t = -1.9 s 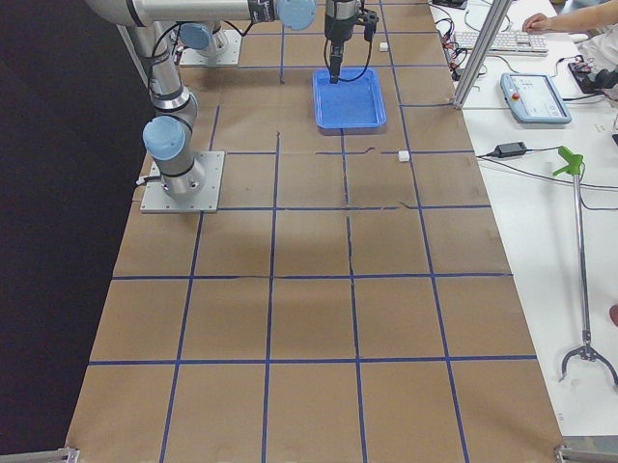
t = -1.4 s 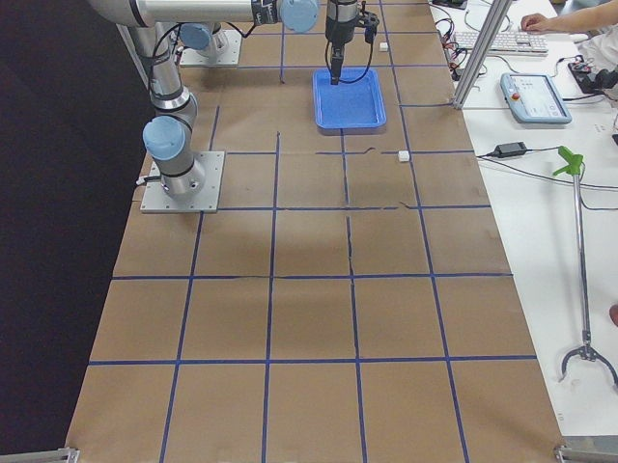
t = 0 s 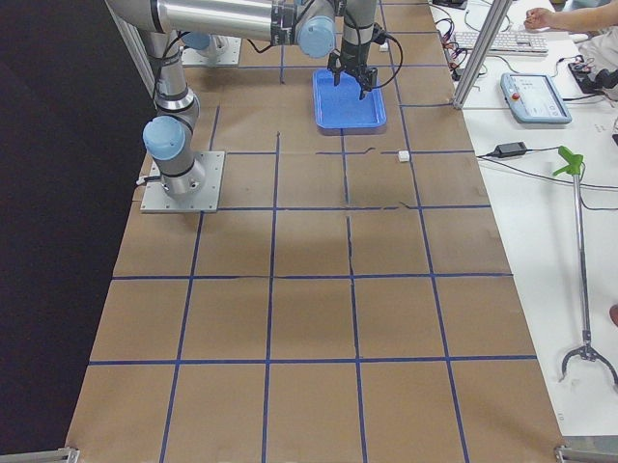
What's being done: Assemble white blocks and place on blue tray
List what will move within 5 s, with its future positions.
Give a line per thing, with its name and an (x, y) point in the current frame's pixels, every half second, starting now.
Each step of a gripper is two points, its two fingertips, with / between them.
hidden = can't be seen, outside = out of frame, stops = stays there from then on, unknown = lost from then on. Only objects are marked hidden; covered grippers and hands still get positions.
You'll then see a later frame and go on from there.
small white block: (404, 155) (404, 155) (404, 155) (404, 155) (404, 155) (404, 155) (404, 155) (404, 155) (404, 154) (406, 145) (397, 135)
small white block: (383, 46) hidden hidden hidden hidden (383, 46) (383, 46) (382, 44) (378, 46) (364, 63) (357, 72)
robot's left gripper: outside outside/(340, 2) (357, 11)/(359, 23) (378, 36)/(379, 49) (381, 38)/(381, 50) (385, 41)/(385, 52) (385, 46)/(385, 53) (385, 45)/(385, 50) (382, 47)/(379, 52) (369, 66)/(362, 70) (356, 85)/(348, 86)
robot's right gripper: (337, 85)/(360, 98) (359, 109)/(388, 112) (399, 120)/(428, 119) (398, 128)/(424, 128) (388, 140)/(413, 140) (389, 151)/(413, 149) (390, 156)/(413, 152) (393, 157)/(410, 154) (398, 155)/(408, 153) (403, 146)/(413, 145) (392, 132)/(402, 132)

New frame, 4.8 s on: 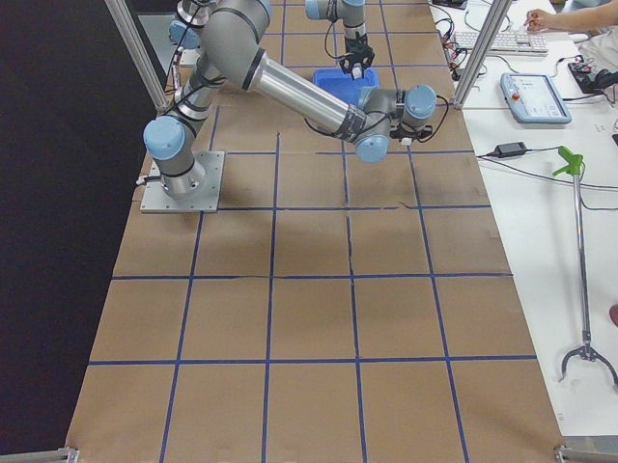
small white block: (407, 140) (388, 129) (369, 119) (355, 111) (354, 110) (353, 108) (350, 106) (347, 104) (344, 102) stops
robot's left gripper: (362, 77)/(353, 79) (351, 93)/(342, 93) (342, 101)/(333, 101) (341, 101)/(332, 101) (348, 100)/(329, 98) (350, 72)/(327, 72) (332, 14)/(309, 15) outside/(308, 0) outside outside outside
robot's right gripper: (401, 139)/(411, 139) (380, 124)/(390, 124) (356, 111)/(366, 111) (350, 111)/(359, 111) (348, 111)/(358, 111) (349, 108)/(359, 108) (347, 101)/(356, 100) (342, 97)/(350, 97) (340, 101)/(348, 101) stops

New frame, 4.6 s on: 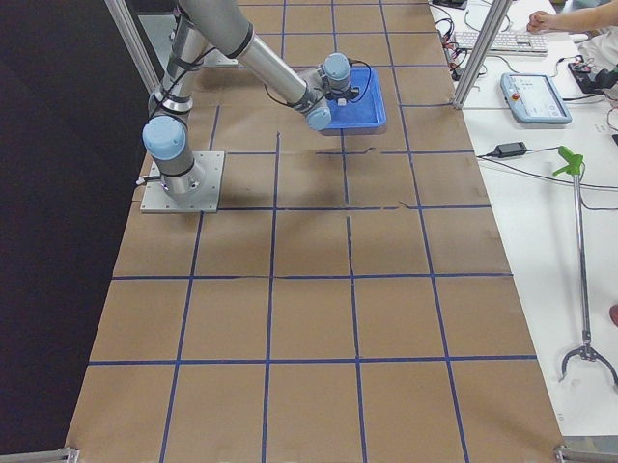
robot's right gripper: (337, 101)/(345, 101) (336, 101)/(344, 101) (335, 101)/(343, 101) (334, 101)/(343, 101) (334, 101)/(342, 101) (334, 101)/(342, 101) (333, 100)/(341, 100) (331, 100)/(342, 100) (330, 100)/(342, 100) (330, 97)/(348, 97) (337, 84)/(359, 87)

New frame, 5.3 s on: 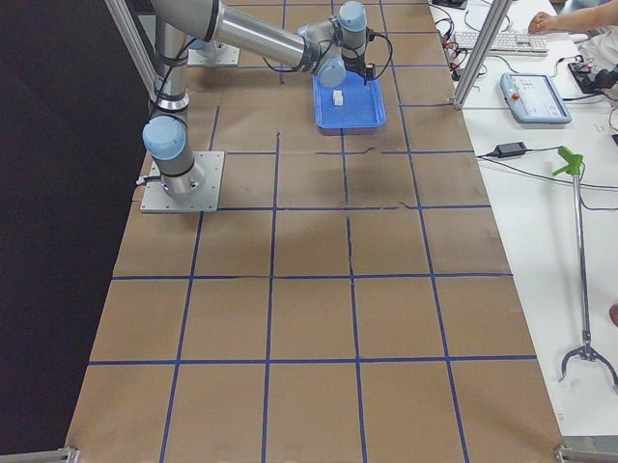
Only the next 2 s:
robot's right gripper: (342, 77)/(364, 84) (345, 73)/(364, 87) (338, 76)/(350, 94) (328, 68)/(332, 88) (328, 66)/(330, 86)

